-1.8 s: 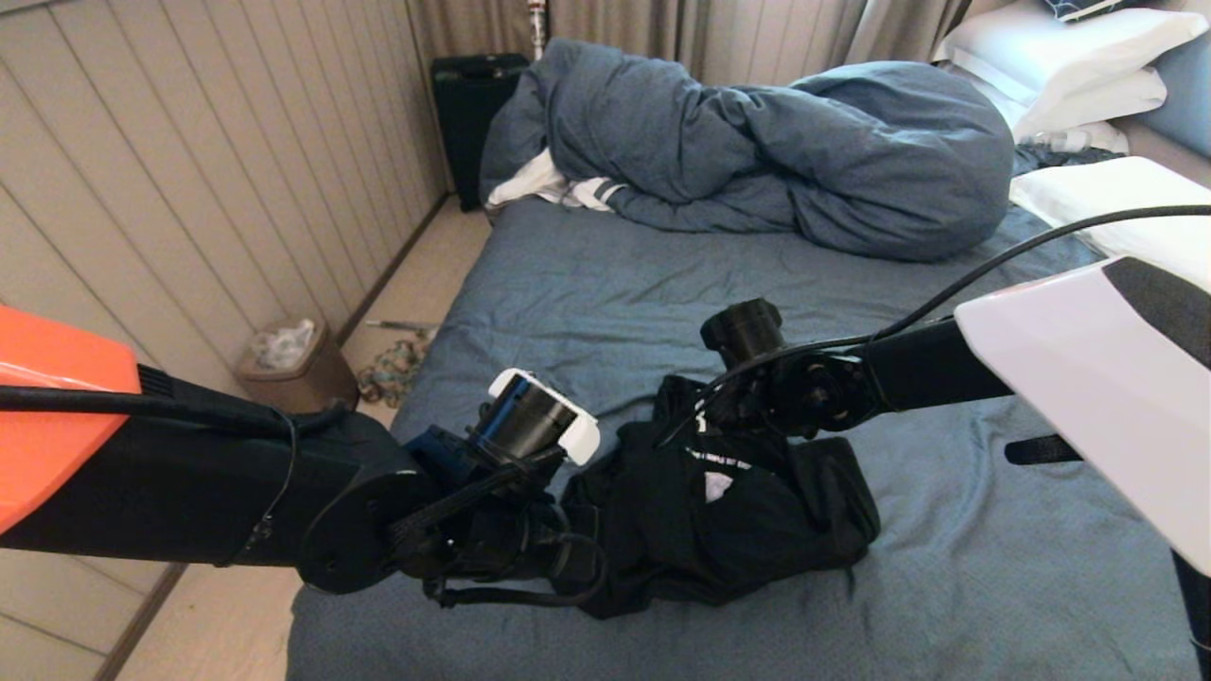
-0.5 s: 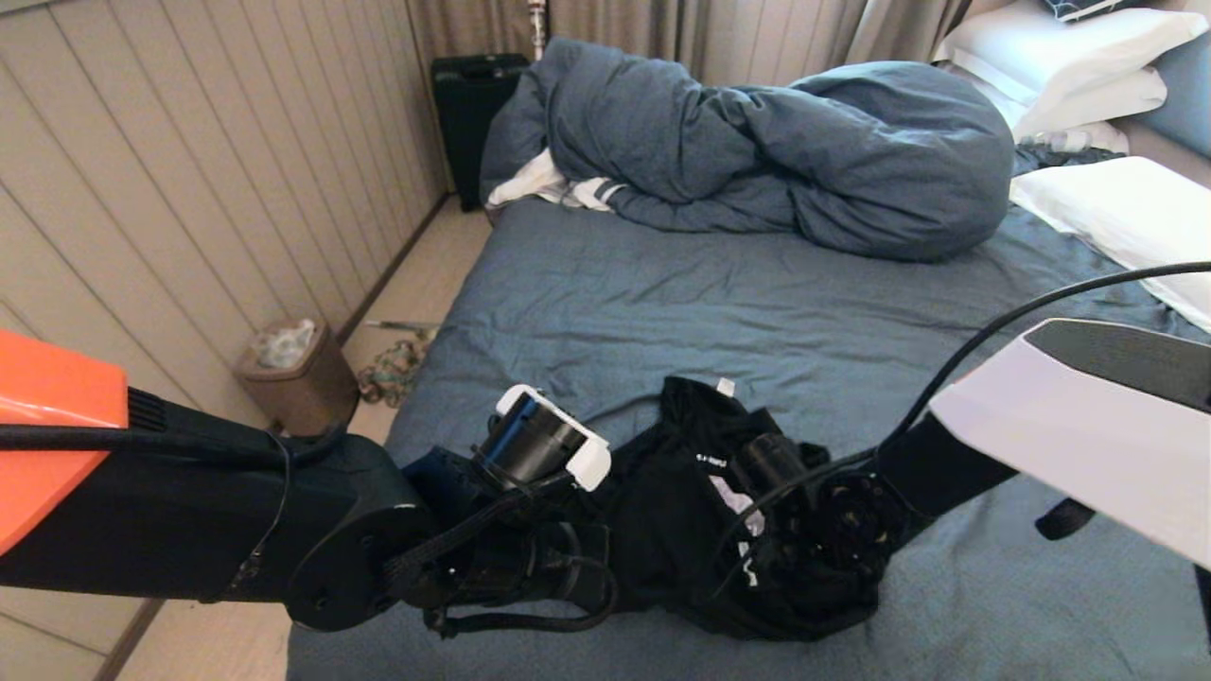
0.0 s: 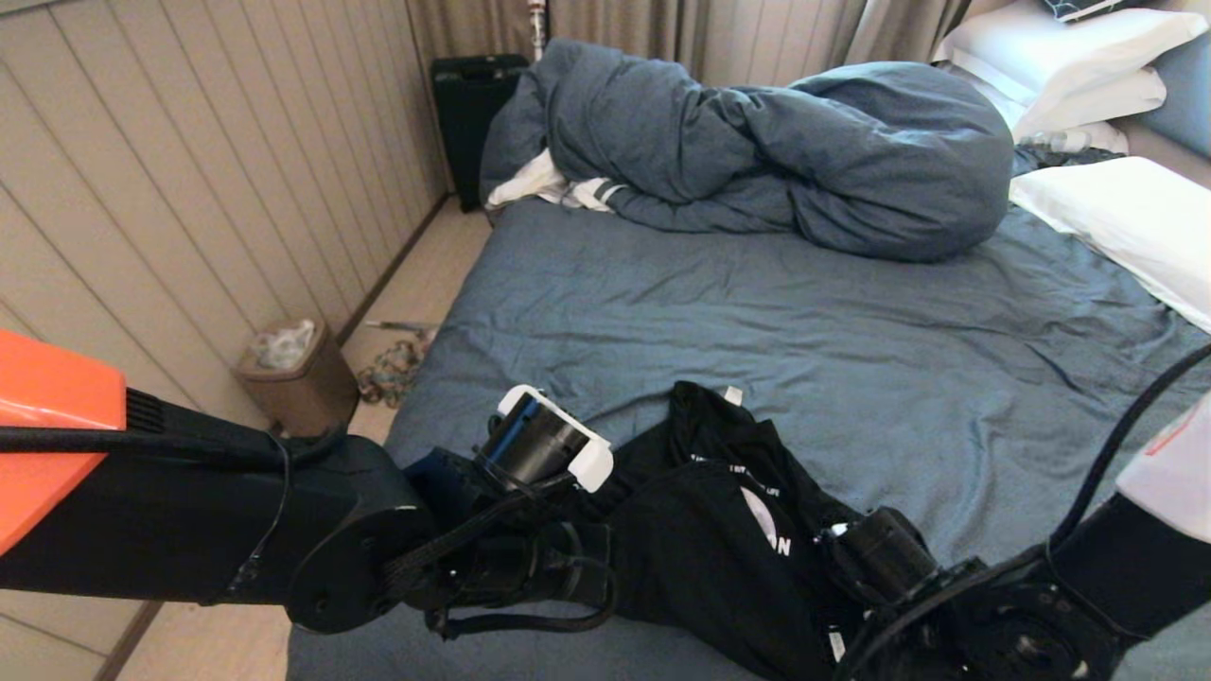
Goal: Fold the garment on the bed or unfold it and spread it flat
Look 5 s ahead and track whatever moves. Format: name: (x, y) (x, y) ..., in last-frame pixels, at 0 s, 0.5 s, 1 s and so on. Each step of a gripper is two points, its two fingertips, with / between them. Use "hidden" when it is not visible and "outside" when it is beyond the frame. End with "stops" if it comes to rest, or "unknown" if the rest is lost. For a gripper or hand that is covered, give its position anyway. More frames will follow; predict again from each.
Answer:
robot's left gripper: (587, 559)/(588, 559) (588, 560)/(590, 560) (588, 553)/(589, 553) (588, 554)/(589, 554) (588, 558)/(589, 558) (589, 562)/(590, 563) (588, 563)/(589, 563) (589, 556)/(591, 556) (590, 516)/(591, 517) (674, 499)/(675, 499) (743, 590)/(744, 591)
robot's right gripper: (854, 654)/(857, 654) (845, 610)/(848, 609) (760, 463)/(763, 463) (718, 460)/(720, 460) (725, 530)/(727, 530) (709, 621)/(711, 620) outside (732, 619)/(735, 618) (759, 448)/(761, 448) (752, 428)/(754, 428) (756, 426)/(759, 427)

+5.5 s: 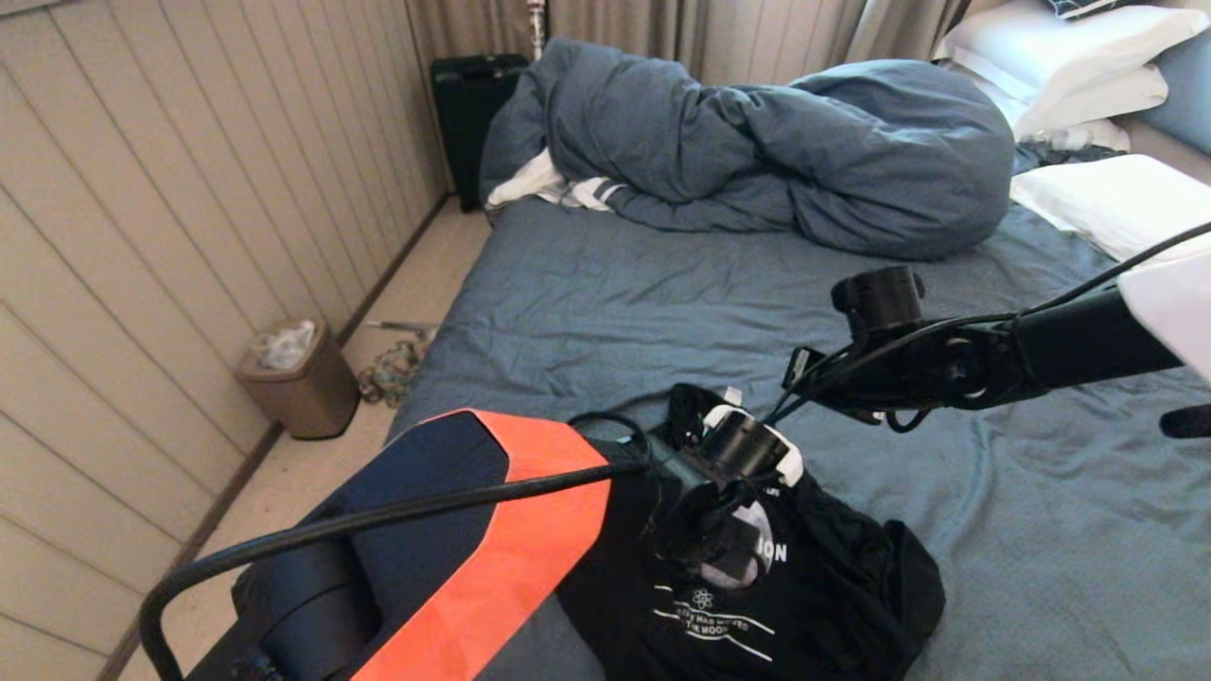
robot's left gripper: (709, 533)/(710, 533) (695, 534)/(696, 535) (648, 466)/(649, 467) (545, 415)/(547, 415) (533, 387)/(534, 387) (640, 428)/(641, 429) (681, 454)/(682, 454) (651, 453)/(651, 454) (557, 419)/(558, 419) (492, 395)/(493, 395) (441, 384)/(442, 384)
robot's right gripper: (793, 390)/(795, 391) (833, 367)/(836, 368) (835, 367)/(837, 368) stops

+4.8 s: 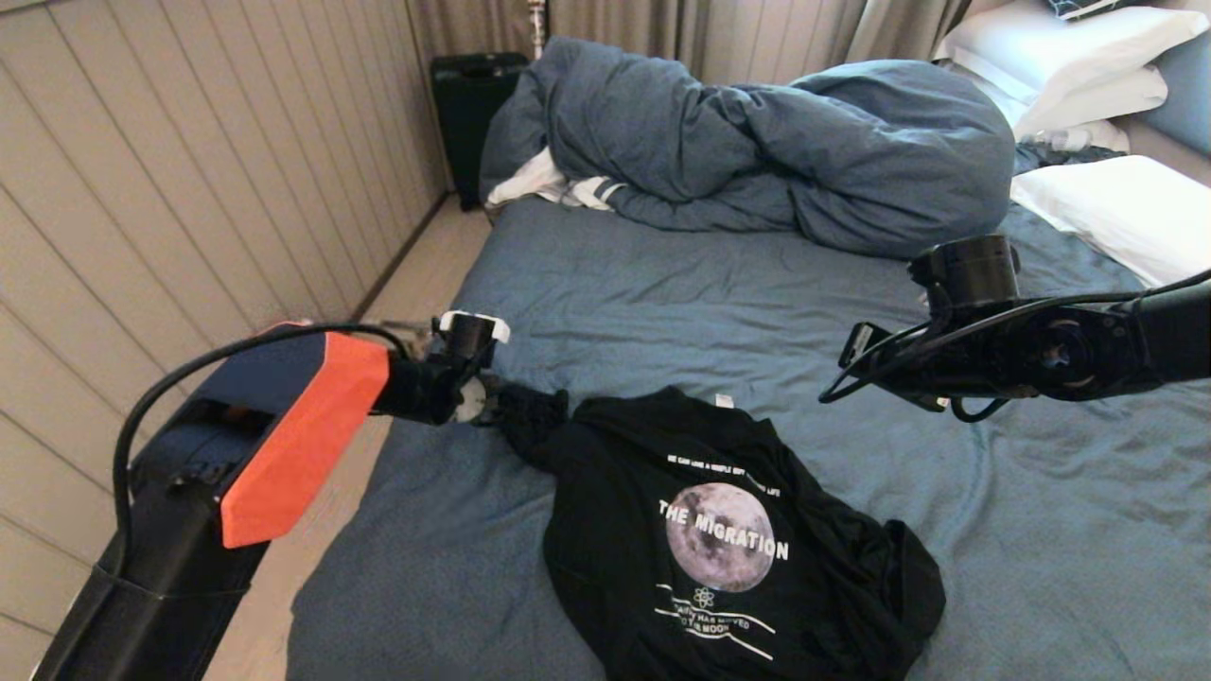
robot's left gripper: (457, 387)/(458, 387) (427, 371)/(428, 371) (454, 374)/(455, 374) (548, 387)/(549, 387) (567, 420)/(568, 420) (570, 422)/(572, 422) (569, 440)/(570, 440) (569, 441)/(570, 441) (566, 431)/(567, 431) (561, 394)/(562, 395) (584, 429)/(585, 430)
robot's right gripper: (843, 369)/(846, 370) (846, 354)/(849, 355) (793, 357)/(795, 357) (723, 405)/(725, 405) (717, 457)/(719, 457) (727, 471)/(729, 471) (773, 462)/(775, 462) (836, 450)/(838, 450) (863, 428)/(866, 428) (825, 446)/(828, 447) (774, 507)/(777, 507)

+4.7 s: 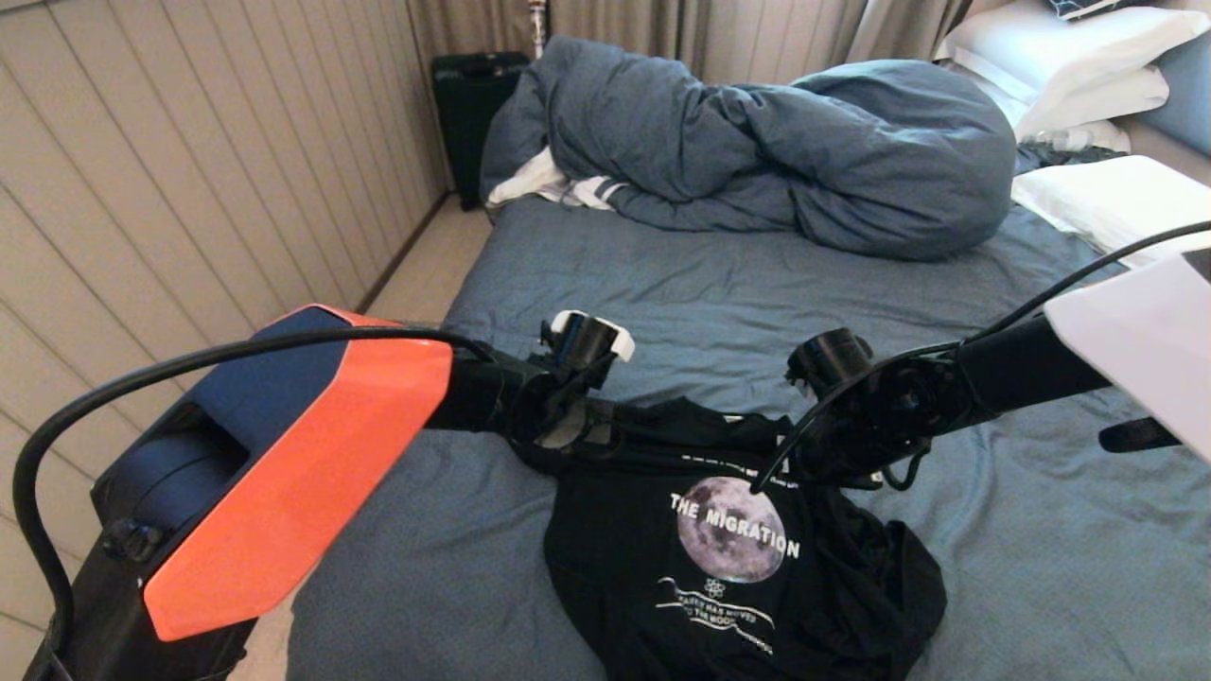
black printed T-shirt: (725, 543) (725, 543) (726, 545) (736, 559) stops
robot's left gripper: (572, 412)/(573, 413) (589, 434)/(590, 434) (596, 441)/(598, 441) (597, 439)/(598, 440) (597, 440)/(598, 440) (595, 415)/(596, 416) (576, 372)/(577, 372) (577, 378)/(578, 378) (632, 385)/(633, 385) (639, 400)/(640, 401) (632, 404)/(658, 417)
robot's right gripper: (793, 477)/(795, 477) (783, 535)/(785, 534) (832, 588)/(834, 588) (879, 645)/(882, 645) (908, 664)/(911, 664) (867, 537)/(870, 537) (800, 431)/(803, 431) (758, 408)/(760, 408) (770, 398)/(772, 399) (847, 401)/(849, 402) (881, 413)/(884, 414)

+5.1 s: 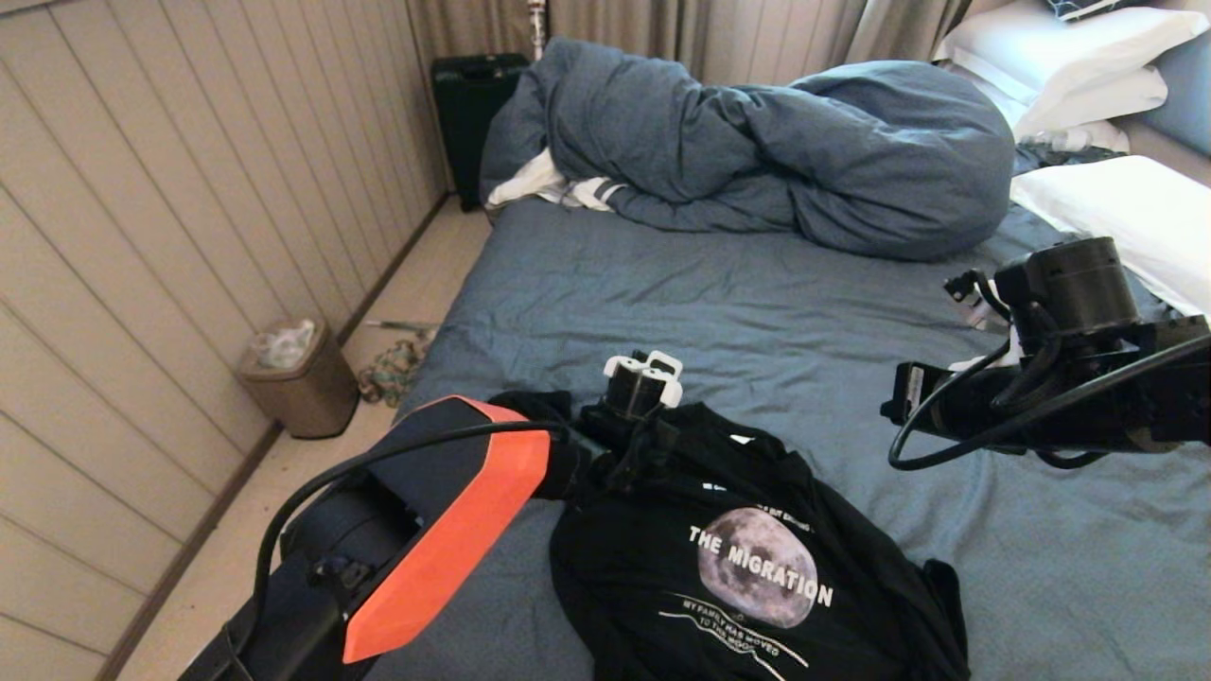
black printed T-shirt: (740, 564) (740, 564) (740, 564) (735, 562) (718, 552) (704, 543) stops
robot's left gripper: (630, 404)/(661, 420) (612, 410)/(658, 438) (619, 414)/(643, 430) (602, 401)/(603, 402) (527, 367)/(528, 368) (499, 347)/(500, 347) (485, 337)/(486, 337) (467, 332)/(497, 340) (453, 329)/(509, 333) (503, 404)/(507, 404) (562, 520)/(563, 521)
robot's right gripper: (880, 411)/(883, 412) (874, 413)/(877, 413) (869, 414)/(872, 414) (865, 407)/(868, 408) (844, 407)/(846, 407) (822, 393)/(825, 394) (798, 384)/(801, 385) (798, 391)/(800, 391) (800, 385)/(803, 385) (814, 421)/(816, 422) (823, 450)/(825, 450)

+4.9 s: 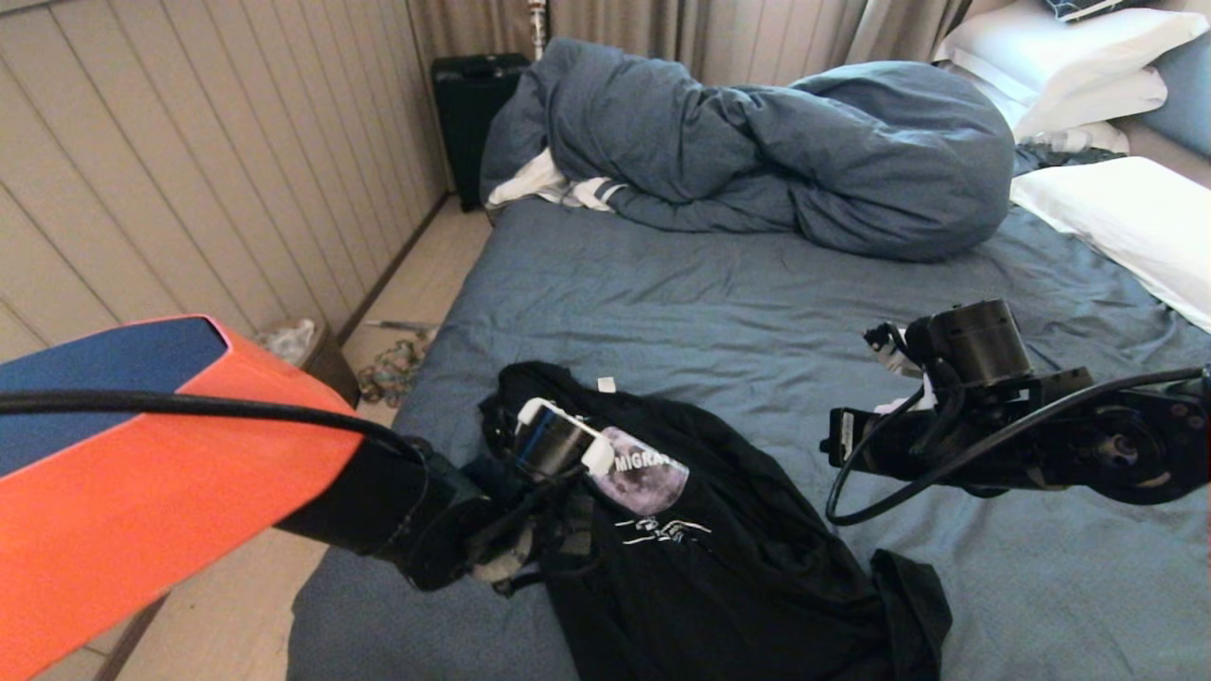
black printed T-shirt: (696, 541) (696, 541) (696, 541) (696, 541) (695, 541) (692, 543) (684, 547) (677, 551) stops
robot's left gripper: (553, 510)/(554, 510) (578, 575)/(580, 576) (550, 583)/(603, 599) (533, 582)/(606, 603) (562, 598)/(563, 599) (540, 613)/(541, 613) (521, 634)/(522, 635) (514, 672)/(515, 673) (510, 676)/(511, 677) (511, 674)/(512, 676) (520, 610)/(571, 647)
robot's right gripper: (822, 447)/(825, 448) (827, 454)/(830, 454) (824, 456)/(827, 457) (819, 460)/(822, 460) (818, 462)/(821, 463) (818, 464)/(820, 464) (817, 466)/(820, 466) stops

